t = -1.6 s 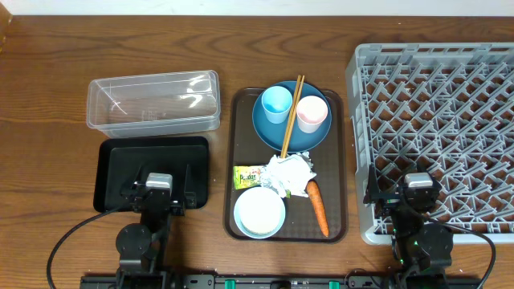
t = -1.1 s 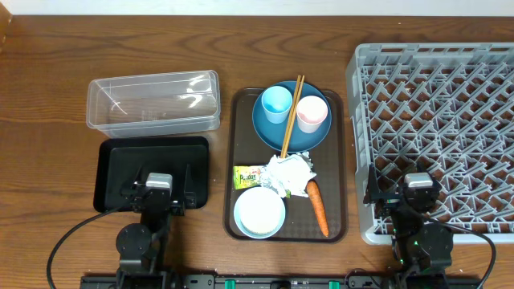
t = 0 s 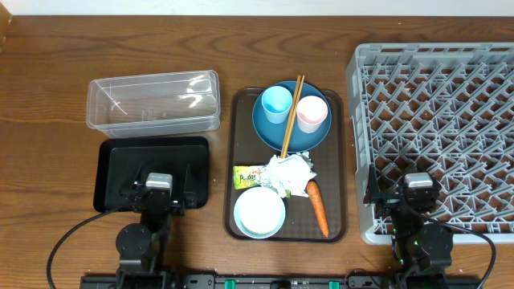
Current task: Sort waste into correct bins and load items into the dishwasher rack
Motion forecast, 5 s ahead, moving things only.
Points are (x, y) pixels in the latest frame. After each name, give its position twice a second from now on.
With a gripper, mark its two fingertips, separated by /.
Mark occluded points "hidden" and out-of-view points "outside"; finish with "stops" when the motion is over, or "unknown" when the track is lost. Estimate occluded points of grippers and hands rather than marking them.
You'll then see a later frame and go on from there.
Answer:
robot's left gripper: (145, 162)/(189, 167) (145, 162)/(189, 167) (145, 162)/(189, 167) (145, 162)/(189, 167) (145, 162)/(189, 167) (145, 162)/(189, 167) (145, 162)/(189, 167) (169, 152)/(213, 172) (188, 154)/(227, 199) (215, 160)/(239, 177) (214, 161)/(239, 161)

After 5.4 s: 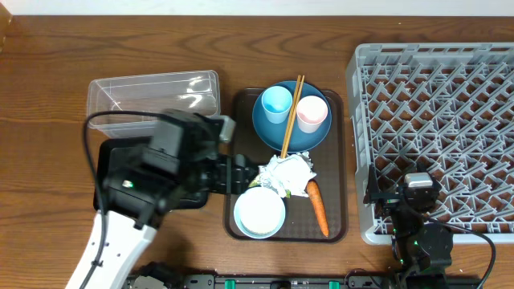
large crumpled white napkin: (291, 173) (291, 173) hidden hidden (292, 178) (295, 160) (288, 181) hidden (291, 192) (291, 190) (292, 188)
small crumpled white napkin: (298, 166) hidden hidden hidden hidden (302, 150) (296, 194) (293, 191) hidden hidden hidden
yellow-green foil wrapper: (260, 177) hidden (260, 177) (260, 177) (263, 179) (267, 174) (265, 173) hidden (267, 164) (265, 165) (262, 166)
robot's left gripper: (233, 165)/(260, 170) (271, 165)/(310, 175) (277, 173)/(315, 180) (286, 177)/(313, 181) (297, 180)/(298, 180) (297, 159)/(298, 159) (290, 164)/(291, 164) (286, 167)/(287, 167) (295, 184)/(304, 187) (291, 195)/(306, 200) (286, 190)/(309, 198)

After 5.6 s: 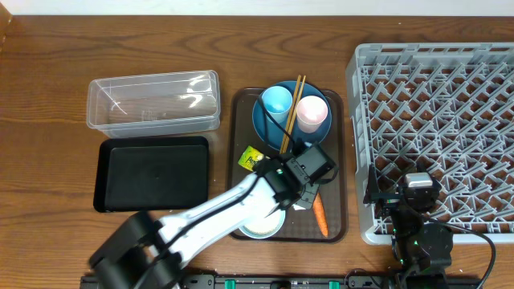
large crumpled white napkin: (292, 185) hidden hidden hidden hidden hidden (192, 113) hidden (164, 120) stops
clear plastic bin: (153, 104) (153, 104) (153, 104) (153, 104) (154, 105) (155, 110) (157, 114) stops
robot's left gripper: (302, 187)/(303, 187) (304, 175)/(312, 179) (289, 159)/(290, 159) (208, 93)/(208, 93) (188, 97)/(189, 97) (190, 117)/(191, 116) (191, 105)/(192, 105) (172, 101)/(174, 100) (143, 108)/(176, 91) (203, 143)/(236, 136) (259, 177)/(291, 187)

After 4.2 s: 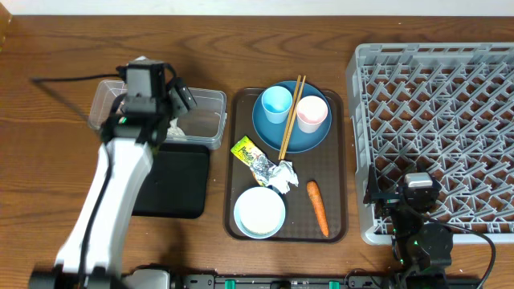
robot's left gripper: (151, 107)/(185, 91) (235, 162)/(267, 163) (267, 178)/(297, 189) (273, 181)/(296, 190) (279, 179)/(296, 186) (283, 184)/(284, 185) (286, 173)/(287, 173) (225, 127)/(226, 127) (186, 119)/(197, 116) (198, 116)/(222, 109) (236, 168)/(260, 167)

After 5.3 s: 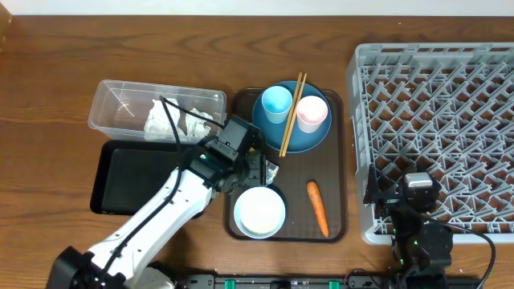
yellow-green foil wrapper: (254, 163) (253, 163) (253, 163) (253, 163) (254, 164) (249, 152) (241, 132) (193, 100) (195, 105) (196, 109) (196, 109)
robot's left gripper: (242, 170)/(266, 171) (252, 176)/(256, 175) (256, 161)/(257, 161) (229, 156)/(248, 154) (248, 170)/(269, 168) (262, 176)/(264, 175) (253, 159)/(254, 159) (193, 118)/(194, 118) (174, 123)/(195, 111) (180, 159)/(209, 145) (181, 185)/(215, 167)

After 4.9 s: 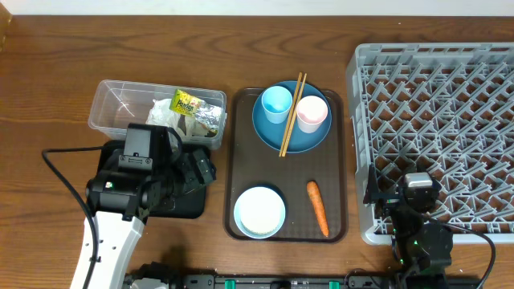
robot's left gripper: (181, 185)/(215, 167) (181, 185)/(215, 167) (181, 185)/(215, 167) (181, 185)/(215, 167) (181, 183)/(215, 165) (185, 174)/(209, 162) (218, 198)/(237, 195) (255, 204)/(279, 207) (264, 210)/(288, 216) (277, 208)/(301, 217) (275, 212)/(297, 221)

